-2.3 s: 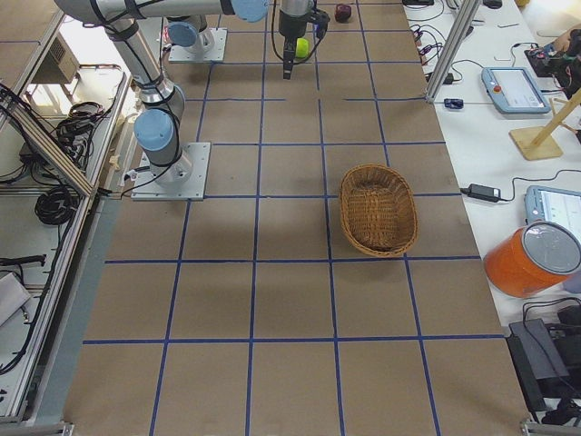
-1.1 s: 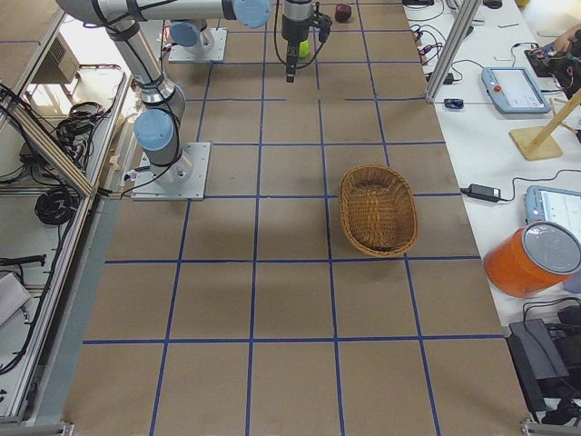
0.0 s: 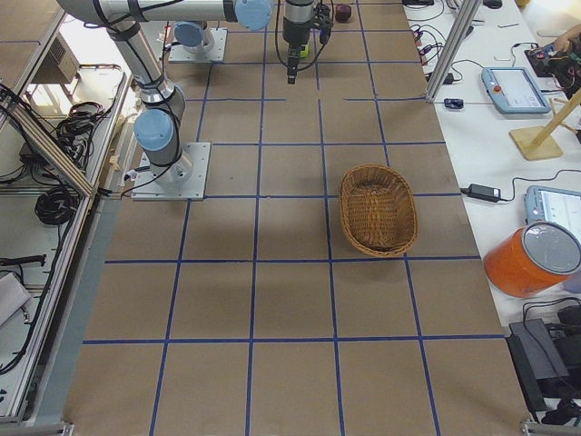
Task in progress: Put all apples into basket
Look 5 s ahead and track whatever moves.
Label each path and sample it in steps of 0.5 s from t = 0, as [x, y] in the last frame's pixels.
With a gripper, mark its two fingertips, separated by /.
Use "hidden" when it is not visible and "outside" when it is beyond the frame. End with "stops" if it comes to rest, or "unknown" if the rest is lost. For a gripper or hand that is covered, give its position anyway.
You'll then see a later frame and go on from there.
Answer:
green apple: [300, 48] [308, 50] [316, 51] [316, 68] [316, 85] [316, 90] stops
robot's left gripper: [302, 41]/[302, 52] [301, 45]/[302, 55] [312, 47]/[319, 56] [314, 76]/[322, 85] [313, 83]/[321, 94] [323, 52]/[332, 61] [322, 16]/[325, 26] outside/[313, 6] [306, 0]/[301, 8] [302, 9]/[297, 17] [300, 13]/[295, 20]
robot's right gripper: [294, 67]/[292, 84] [300, 68]/[298, 85] [299, 72]/[296, 89] [297, 74]/[295, 91] [294, 77]/[292, 95] [301, 78]/[300, 96] [309, 68]/[310, 88] [310, 74]/[311, 91] [316, 75]/[317, 92] [316, 80]/[318, 96] [318, 84]/[319, 100]

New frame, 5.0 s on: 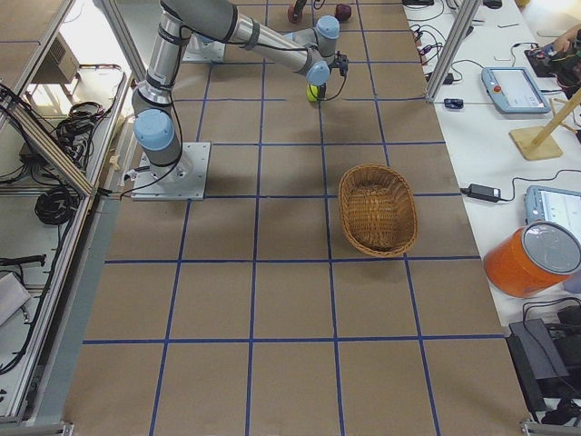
green apple: [315, 92] [322, 87] [351, 123] [368, 171] [379, 220] [380, 223] stops
red apple: [295, 14] [300, 11] [311, 21] [316, 49] [319, 84] [319, 89] stops
robot's left gripper: [300, 13]/[295, 21] [305, 11]/[301, 18] [316, 16]/[315, 24] [320, 43]/[324, 52] [320, 79]/[327, 87] [320, 81]/[328, 91] [334, 51]/[344, 60] [348, 13]/[354, 22] outside/[346, 6] [344, 3]/[342, 11] [343, 10]/[341, 19]
robot's right gripper: [318, 84]/[319, 100] [328, 81]/[328, 96] [359, 113]/[358, 128] [375, 183]/[376, 199] [382, 213]/[384, 230] [385, 213]/[388, 232] [383, 174]/[387, 194] [369, 117]/[367, 136] [342, 78]/[337, 94] [322, 79]/[317, 93] [320, 76]/[314, 91]

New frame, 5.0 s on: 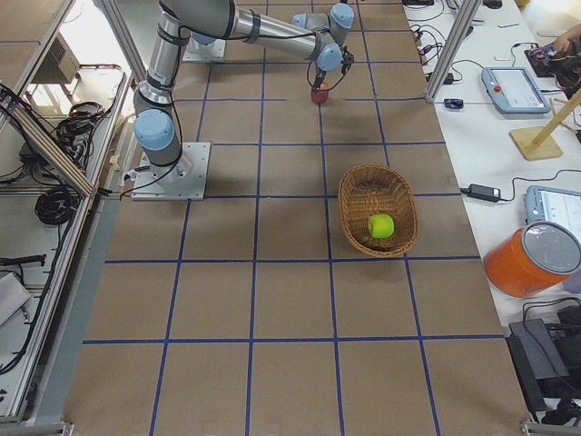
red apple: [320, 93] [320, 93] [324, 96] [340, 106] [355, 125] [366, 164] [377, 201] [378, 202] stops
dark purple-red apple: hidden hidden [341, 12] hidden hidden hidden [316, 90] stops
robot's left gripper: [343, 10]/[341, 19] [343, 10]/[341, 17] [337, 15]/[338, 21] [330, 31]/[334, 37] [327, 60]/[334, 68] [315, 83]/[322, 92] [314, 69]/[324, 79] [308, 23]/[314, 34] outside/[296, 1] outside outside
robot's right gripper: [320, 76]/[314, 91] [320, 81]/[315, 96] [323, 85]/[319, 97] [338, 86]/[334, 99] [357, 117]/[355, 132] [366, 172]/[366, 188] [375, 192]/[375, 209] [374, 187]/[374, 208] [358, 125]/[360, 146] [330, 88]/[337, 106] [317, 80]/[326, 95]

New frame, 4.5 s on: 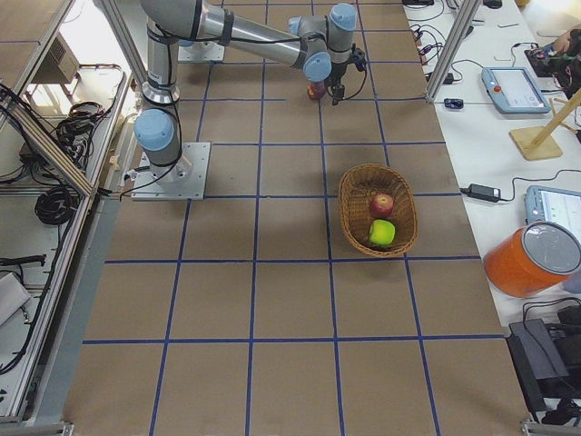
dark purple-red apple: [316, 90] [316, 90] [316, 90] [319, 92] [339, 104] [359, 116] [370, 136] [374, 161] [379, 184] stops
robot's right gripper: [328, 87]/[335, 104] [317, 79]/[326, 94] [313, 78]/[323, 92] [312, 82]/[322, 96] [326, 82]/[333, 93] [359, 101]/[362, 114] [375, 141]/[375, 156] [377, 172]/[376, 187] [380, 170]/[379, 188] [366, 127]/[366, 147] [336, 73]/[336, 92]

